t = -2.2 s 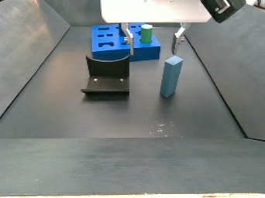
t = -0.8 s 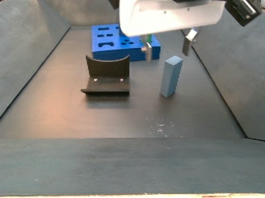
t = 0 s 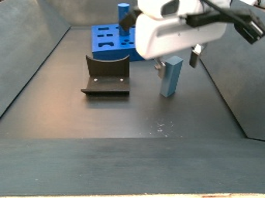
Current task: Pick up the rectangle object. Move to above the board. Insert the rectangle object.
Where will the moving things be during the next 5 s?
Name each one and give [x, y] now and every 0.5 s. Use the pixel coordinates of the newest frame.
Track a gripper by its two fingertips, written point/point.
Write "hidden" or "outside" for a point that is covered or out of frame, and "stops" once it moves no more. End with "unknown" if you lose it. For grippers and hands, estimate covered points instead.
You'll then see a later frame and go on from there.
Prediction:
light blue rectangular block: [171, 76] [172, 76] [172, 76] [176, 75] [176, 74] [174, 72] [178, 69] [182, 59] [186, 45] [186, 24] [167, 7]
white two-finger robot gripper: [162, 78]/[193, 67] [169, 85]/[195, 72] [169, 86]/[193, 72] [169, 85]/[183, 78] [169, 85]/[183, 78] [166, 82]/[181, 75] [170, 81]/[185, 74] [172, 72]/[189, 65] [175, 59]/[194, 53] [174, 38]/[195, 34] [157, 15]/[177, 14]

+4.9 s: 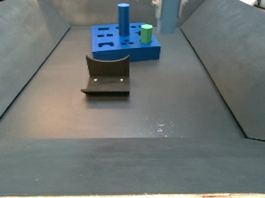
light blue rectangular block: [169, 9] [159, 2] [151, 0] hidden hidden hidden hidden hidden hidden hidden hidden

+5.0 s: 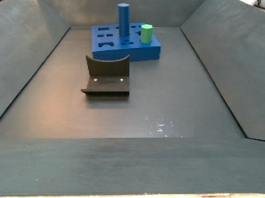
light blue rectangular block: hidden hidden hidden [100, 0] [99, 5] [99, 10] [100, 14] [102, 18] [104, 22] stops
white two-finger robot gripper: outside outside outside outside outside [93, 17]/[105, 17] [94, 19]/[107, 19] [96, 24]/[109, 24] [98, 27]/[111, 27] [99, 27]/[112, 27] [100, 28]/[113, 28]

